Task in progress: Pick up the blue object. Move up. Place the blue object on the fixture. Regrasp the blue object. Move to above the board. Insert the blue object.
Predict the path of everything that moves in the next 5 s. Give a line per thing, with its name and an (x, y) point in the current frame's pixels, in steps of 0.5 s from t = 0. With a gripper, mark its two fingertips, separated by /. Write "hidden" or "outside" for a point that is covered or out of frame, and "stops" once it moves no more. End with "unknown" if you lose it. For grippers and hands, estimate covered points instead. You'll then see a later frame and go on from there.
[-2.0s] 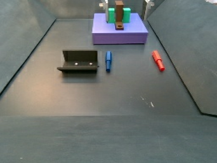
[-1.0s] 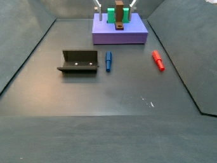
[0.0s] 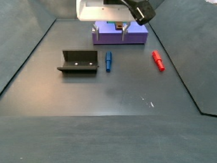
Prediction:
blue peg: (109, 61) (109, 61) (109, 61) (109, 61) (109, 61) (108, 61) (108, 61) (108, 60) (104, 54) (99, 46) (84, 40)
gripper: (98, 39)/(120, 39) (100, 44)/(122, 44) (96, 50)/(118, 50) (97, 55)/(118, 55) (97, 56)/(118, 56) (103, 55)/(112, 55) (103, 55)/(113, 55) (103, 54)/(112, 54) (101, 47)/(111, 47) (95, 41)/(106, 42) (78, 31)/(89, 33)

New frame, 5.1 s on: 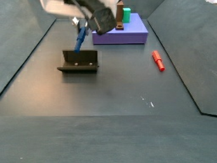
blue peg: (80, 39) (70, 47) (73, 47) (75, 50) (77, 52) stops
gripper: (76, 32)/(87, 34) (65, 38)/(76, 40) (67, 38)/(78, 38) (70, 40)/(81, 41) (71, 42)/(82, 43) (72, 44)/(83, 45) (66, 43)/(89, 45) (55, 27)/(80, 31) (51, 24)/(75, 28) (51, 25)/(76, 27) (53, 27)/(80, 26)

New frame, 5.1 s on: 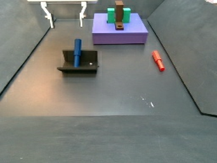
blue peg: (77, 53) (77, 53) (77, 53) (77, 53) (77, 53) (77, 52) (77, 52) (75, 52) (73, 49) (70, 37) hidden
gripper: (53, 27)/(80, 26) (53, 22)/(81, 25) (55, 26)/(82, 27) (58, 39)/(83, 39) (63, 47)/(87, 46) (70, 49)/(85, 48) (71, 47)/(82, 47) (69, 47)/(80, 47) (68, 48)/(79, 48) (61, 18)/(73, 18) outside

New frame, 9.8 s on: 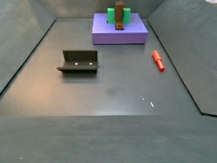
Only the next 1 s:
blue peg: (117, 2) (117, 6) (117, 10)
gripper: outside outside (112, 5)/(119, 5)

